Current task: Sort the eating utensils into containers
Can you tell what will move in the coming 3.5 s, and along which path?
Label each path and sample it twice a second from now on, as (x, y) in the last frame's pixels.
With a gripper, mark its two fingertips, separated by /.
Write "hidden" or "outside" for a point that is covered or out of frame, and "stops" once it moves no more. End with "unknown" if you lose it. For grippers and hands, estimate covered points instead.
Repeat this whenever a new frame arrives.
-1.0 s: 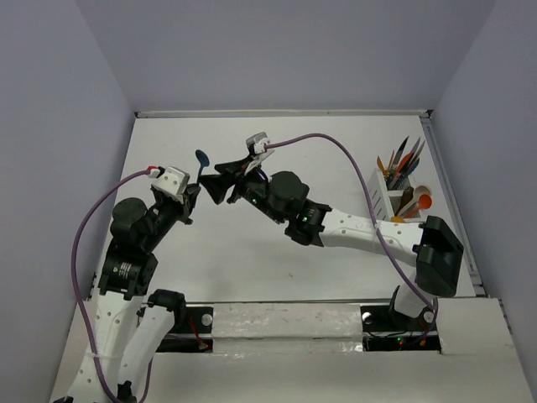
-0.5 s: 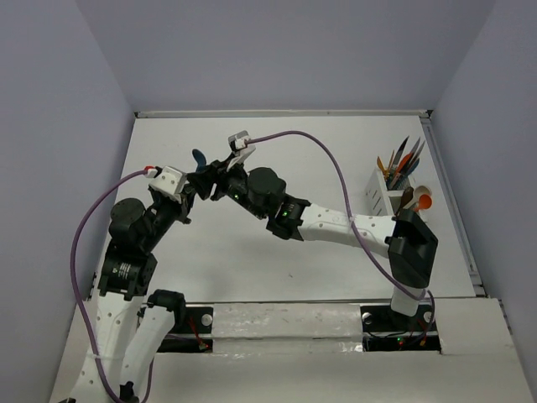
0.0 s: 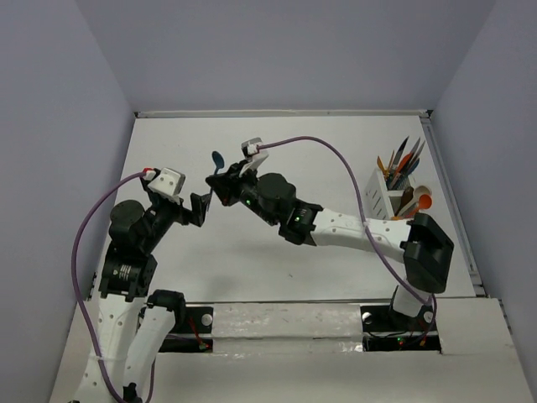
dark blue spoon: (214, 176) hidden hidden hidden hidden (399, 196) stops
robot's left gripper: (180, 180)/(210, 194) (183, 183)/(213, 197) (185, 183)/(214, 198) (184, 183)/(213, 198) (183, 184)/(211, 199) (171, 184)/(201, 197) (162, 184)/(194, 194) (161, 184)/(193, 194)
robot's right gripper: (208, 175)/(208, 175) (418, 160)/(418, 160) (409, 191)/(409, 191) (400, 182)/(420, 192) (382, 168)/(404, 171) (376, 210)/(396, 208) (379, 212)/(398, 217) (379, 212)/(399, 217)

